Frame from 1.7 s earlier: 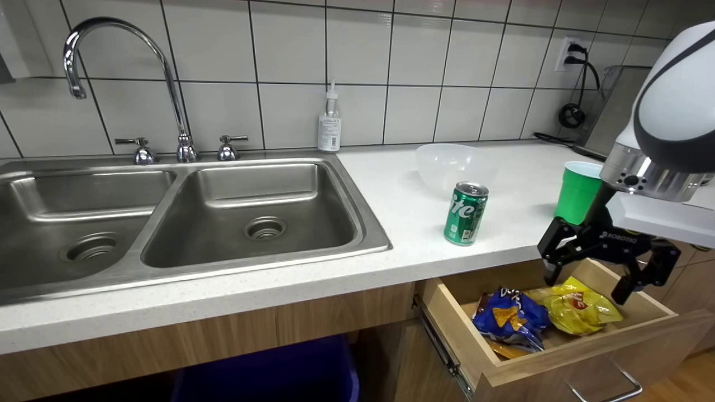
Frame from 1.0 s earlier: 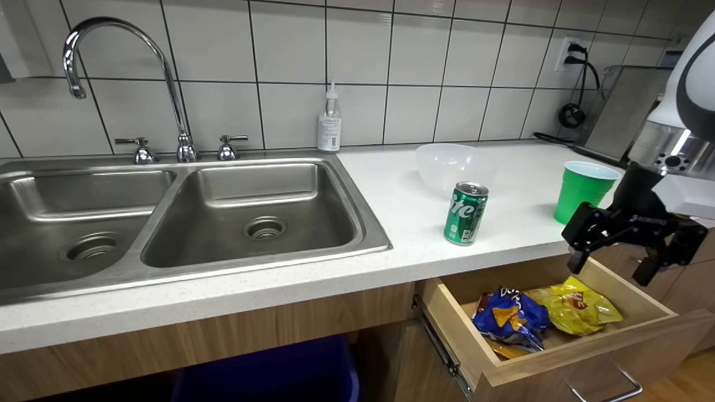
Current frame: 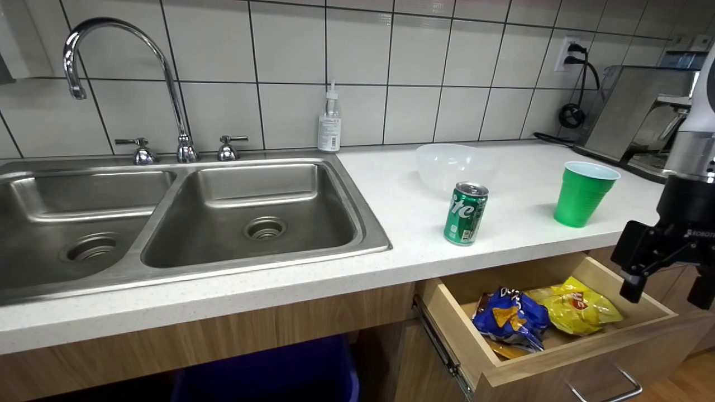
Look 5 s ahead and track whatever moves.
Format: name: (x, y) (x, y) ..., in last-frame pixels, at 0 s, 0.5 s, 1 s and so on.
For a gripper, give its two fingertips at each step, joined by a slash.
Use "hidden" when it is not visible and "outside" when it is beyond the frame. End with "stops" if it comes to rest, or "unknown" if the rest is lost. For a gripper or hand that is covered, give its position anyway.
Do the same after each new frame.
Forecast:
wooden drawer with metal handle: (562, 333) (562, 333) (562, 333) (562, 333) (562, 333) (561, 332) (556, 329) (552, 326) (549, 324) stops
blue chip bag: (511, 318) (511, 318) (511, 318) (511, 318) (511, 318) (510, 317) (505, 311) (500, 306) (498, 304) stops
yellow chip bag: (577, 307) (577, 307) (577, 307) (577, 307) (577, 307) (575, 306) (569, 302) (564, 298) (561, 296) stops
gripper: (691, 303)/(631, 299) (711, 316)/(651, 317) outside/(662, 346) outside/(665, 384) (691, 392)/outside (648, 388)/outside (625, 376)/(588, 393) (617, 361)/(580, 377) (612, 352)/(575, 366) stops

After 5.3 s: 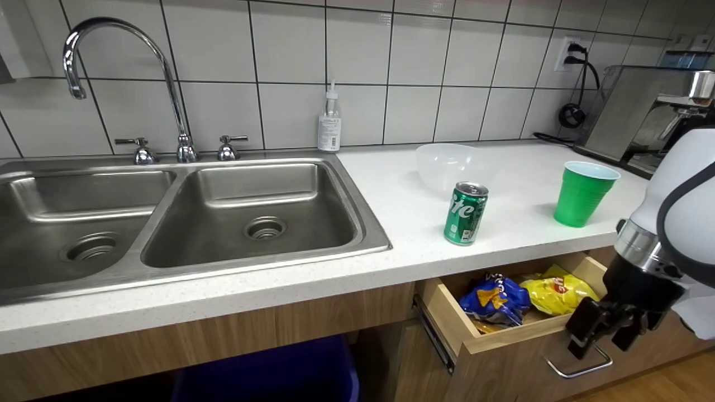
wooden drawer with metal handle: (544, 322) (538, 317) (531, 312) (524, 307) (518, 303) (512, 298) stops
blue chip bag: (495, 299) (489, 293) (482, 286) (477, 281) hidden hidden hidden hidden hidden hidden hidden
yellow chip bag: (557, 293) (551, 287) (543, 280) (537, 275) hidden hidden hidden hidden hidden hidden hidden
gripper: (614, 345)/(576, 355) (602, 330)/(565, 339) (595, 321)/(561, 334) (582, 310)/(548, 322) (570, 298)/(536, 308) (557, 286)/(524, 296) (553, 282)/(520, 291) (556, 284)/(522, 291) (575, 296)/(539, 303) (597, 300)/(558, 306) (599, 266)/(556, 269)

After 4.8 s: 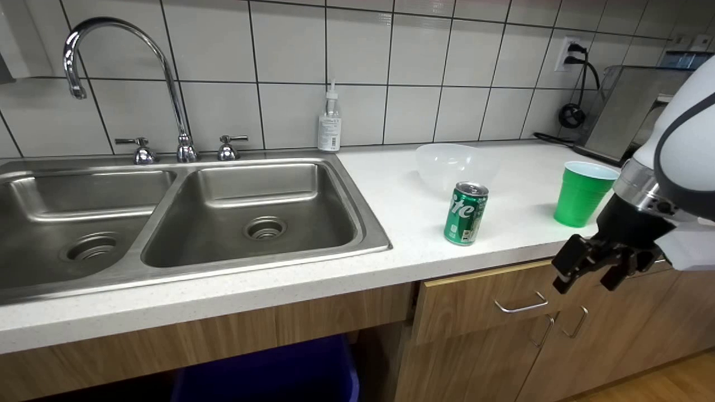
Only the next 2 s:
gripper: (602, 285)/(560, 290) (605, 251)/(561, 253) (625, 216)/(581, 216) (642, 207)/(597, 207) (642, 207)/(598, 207)

